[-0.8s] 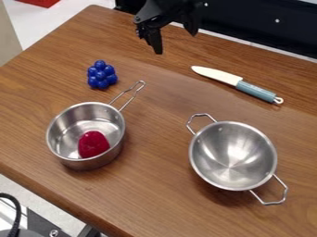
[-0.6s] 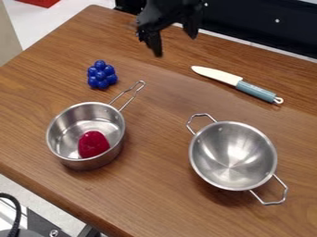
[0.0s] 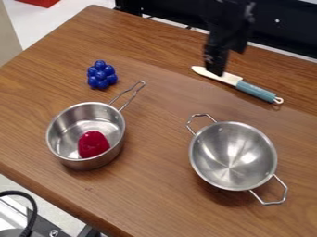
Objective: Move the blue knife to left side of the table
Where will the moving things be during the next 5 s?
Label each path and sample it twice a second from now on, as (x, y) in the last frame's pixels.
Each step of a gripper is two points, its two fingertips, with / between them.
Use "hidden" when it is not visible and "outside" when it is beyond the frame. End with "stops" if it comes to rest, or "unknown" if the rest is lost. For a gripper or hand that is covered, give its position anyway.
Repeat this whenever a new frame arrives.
toy knife with blue handle: (237, 83) (237, 83) (237, 83) (237, 83) (231, 84) (217, 79) (198, 50) (164, 31) (123, 30) (97, 33) (74, 40)
black robot gripper: (217, 75)/(240, 52) (241, 89)/(260, 67) (251, 99)/(267, 80) (246, 103)/(264, 85) (241, 102)/(253, 90) (227, 96)/(236, 87) (208, 66)/(218, 57) (172, 46)/(183, 39) (122, 47)/(136, 42) (87, 50)/(103, 48) (58, 58)/(73, 58)

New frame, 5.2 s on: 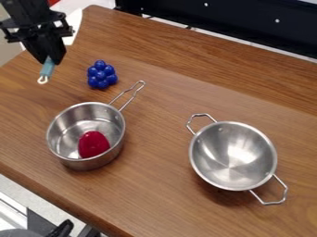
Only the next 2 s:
toy knife with blue handle: (61, 45) (70, 64) (88, 71) (88, 74) (89, 77)
blue toy berry cluster: (102, 75) (103, 75) (109, 73) (112, 70) (116, 66)
black robot gripper: (43, 63)/(57, 64) (57, 84)/(71, 83) (73, 89)/(90, 86) (66, 82)/(94, 76) (59, 75)/(97, 66)

